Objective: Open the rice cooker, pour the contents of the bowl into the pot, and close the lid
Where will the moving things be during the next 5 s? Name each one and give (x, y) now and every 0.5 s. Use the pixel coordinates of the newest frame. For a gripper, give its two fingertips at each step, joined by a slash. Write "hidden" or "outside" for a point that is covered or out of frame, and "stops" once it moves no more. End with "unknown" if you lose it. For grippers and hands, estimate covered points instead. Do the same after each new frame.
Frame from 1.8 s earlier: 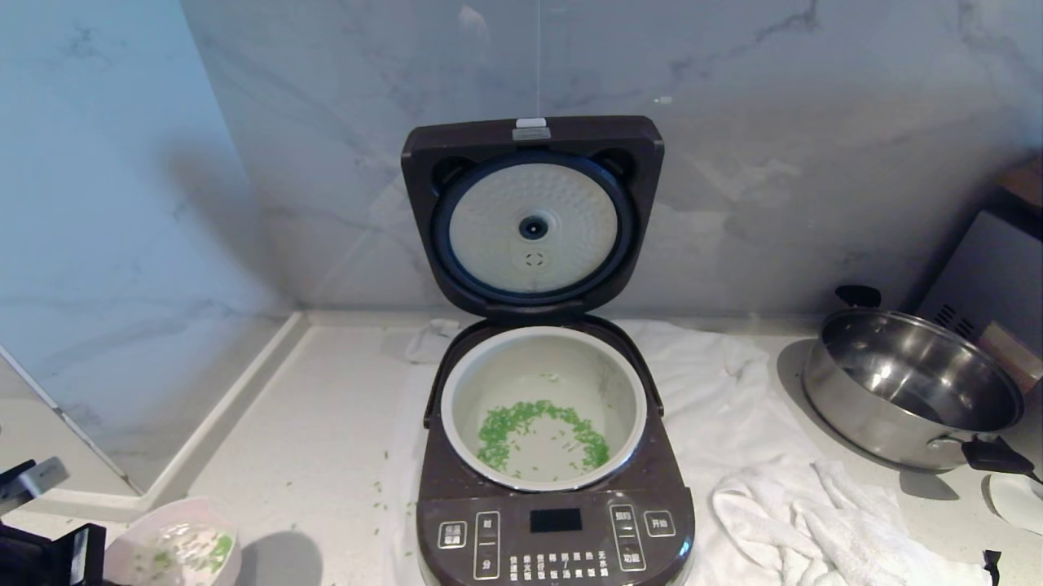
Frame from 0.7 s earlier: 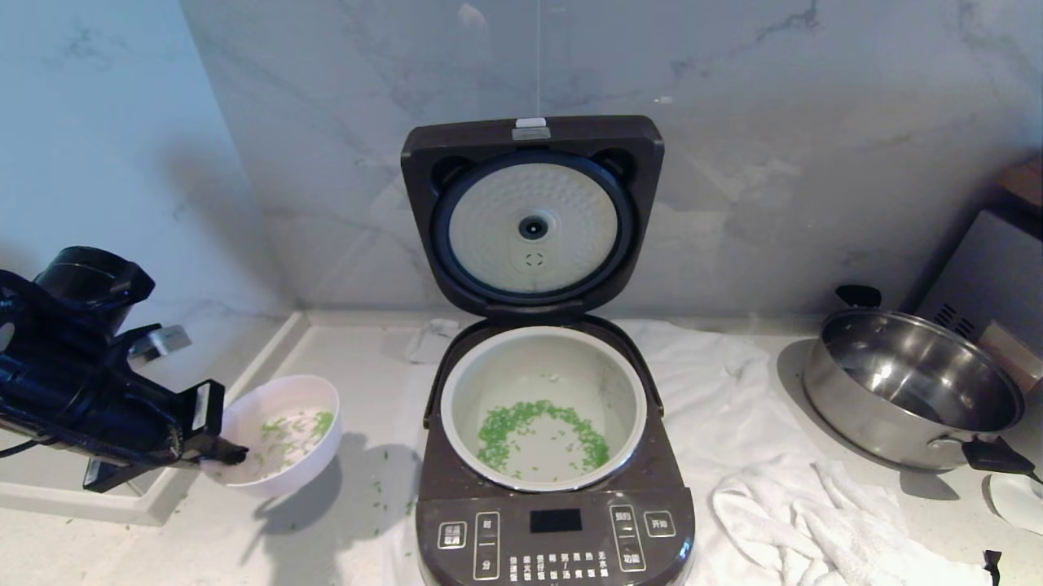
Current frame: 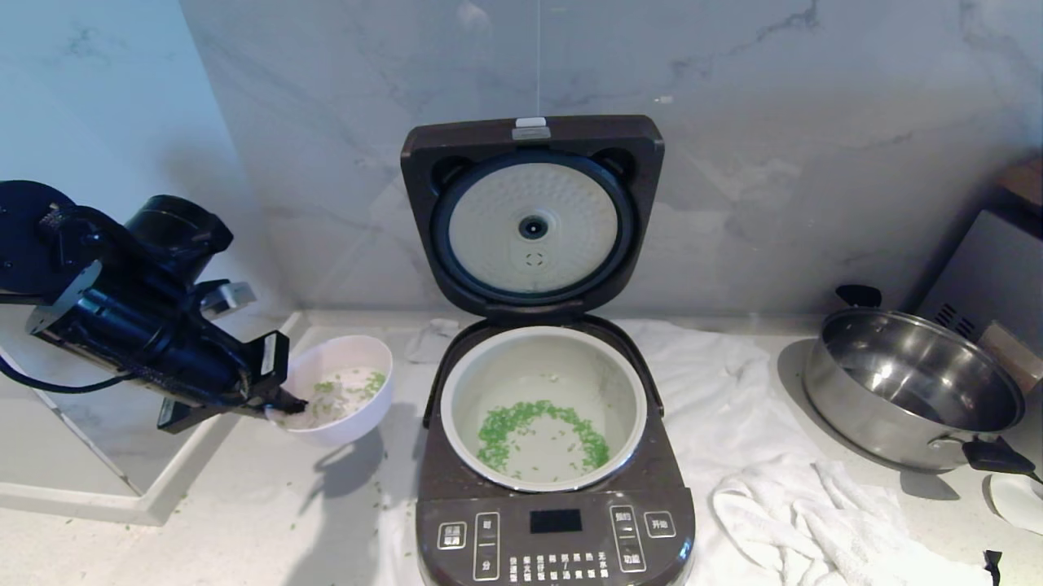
pink bowl: (332, 391) (383, 363) (424, 354) (464, 346) (502, 338) (531, 330) (548, 320) (556, 306) (564, 292) (559, 271) (550, 247)
green and white grains in water: (344, 394) (390, 368) (429, 361) (468, 355) (506, 350) (537, 352) (551, 368) (550, 394) (549, 421) (547, 433) (545, 439)
robot's left gripper: (295, 419)/(297, 418) (344, 389)/(347, 388) (396, 376)/(398, 375) (436, 379)/(438, 378) (464, 361)/(466, 360) (495, 354)/(497, 353) (523, 323)/(525, 323) (539, 288)/(541, 288) (532, 285)/(534, 285) (519, 255)/(521, 256) (506, 238)/(508, 239)

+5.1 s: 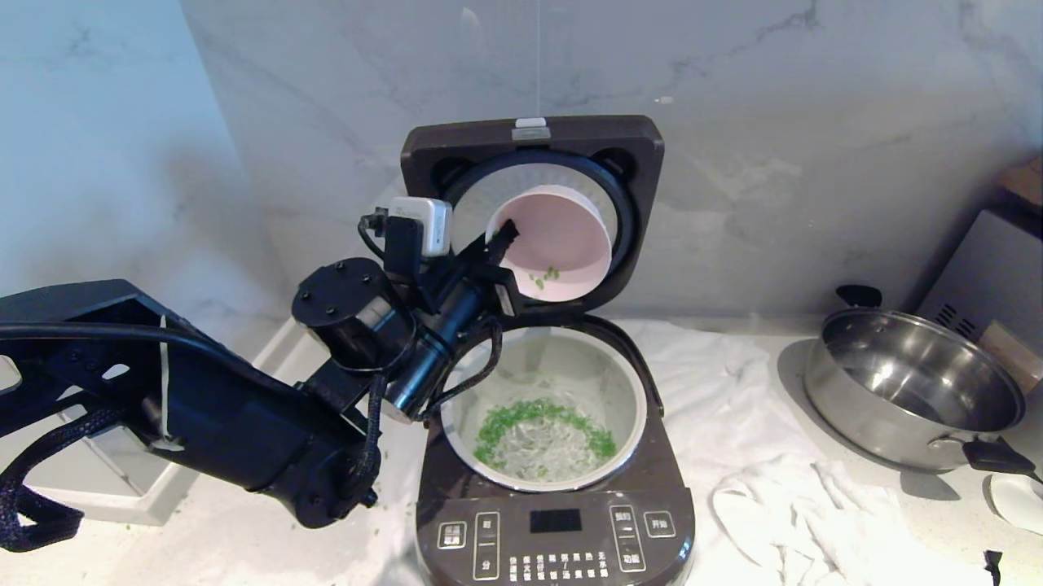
pink bowl: (549, 244) (557, 247) (548, 231) (513, 267) (427, 337) (310, 421) (252, 482) (212, 538) (169, 584) (114, 584) (93, 584)
robot's left gripper: (504, 233)/(506, 233) (511, 235)/(513, 236) (499, 206)/(501, 206) (473, 255)/(475, 255) (397, 325)/(400, 325) (267, 421)/(269, 421) (179, 507)/(183, 506) outside outside outside outside

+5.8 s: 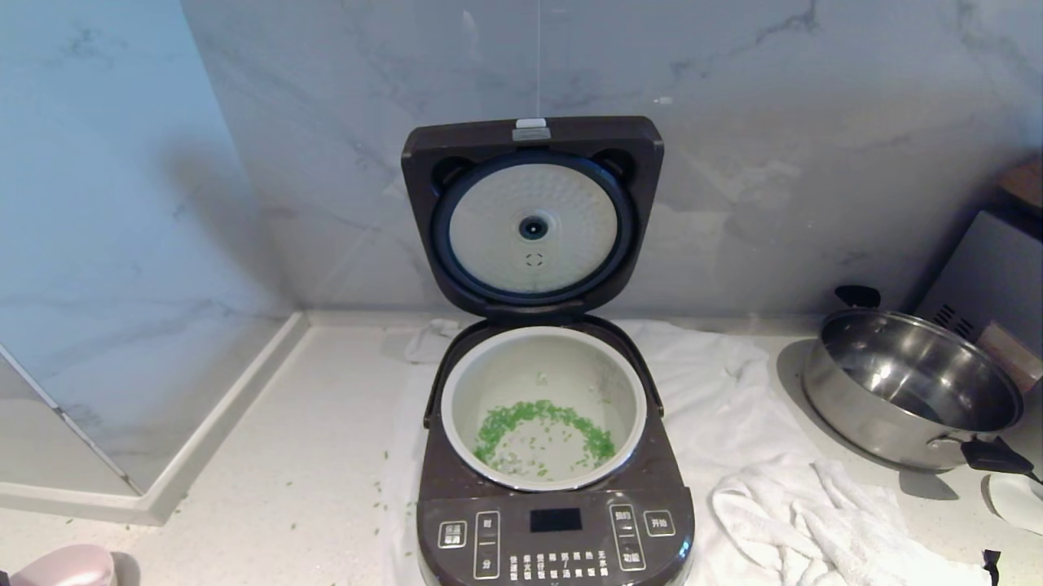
robot's left gripper: outside outside outside/(44, 576) outside/(71, 568) outside/(129, 575) (113, 551)/(198, 562) (183, 429)/(257, 450) (204, 348)/(249, 351) (259, 317)/(261, 317) (275, 237)/(278, 236) (351, 98)/(353, 97)

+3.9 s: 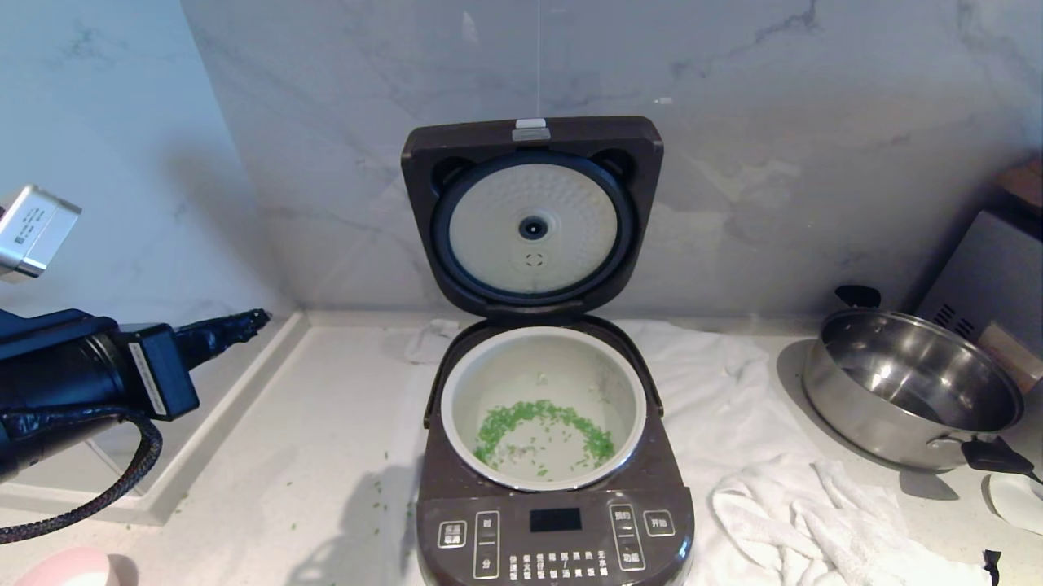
brown rice cooker lid: (533, 216) (533, 216) (533, 216) (533, 216) (533, 216) (533, 216) (533, 216) (533, 219) (533, 228) (536, 241) (538, 261)
robot's left gripper: (257, 325)/(259, 325) (273, 255)/(275, 255) (337, 109)/(340, 108) (436, 86)/(439, 85) (469, 84)/(472, 83) (481, 92)/(483, 91) (480, 103)/(483, 103) (482, 123)/(484, 123) (471, 147)/(473, 147) (455, 174)/(458, 174) (482, 211)/(486, 212)

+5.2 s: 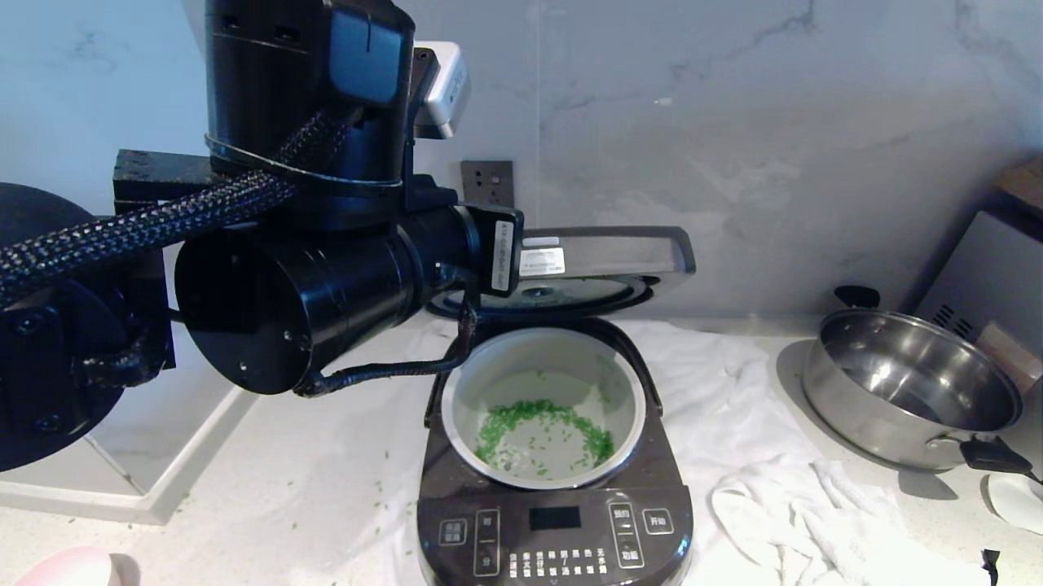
brown rice cooker lid: (539, 272) (542, 318) (544, 342) (546, 366) (548, 385) (548, 394) stops
robot's left gripper: (485, 234)/(488, 235) (477, 303)/(480, 304) (466, 367)/(469, 368) (467, 406)/(470, 407) (478, 452)/(481, 453) (480, 476)/(483, 478) (479, 489)/(481, 490) (479, 433)/(482, 434) (403, 354)/(406, 354) (189, 346)/(193, 347) outside

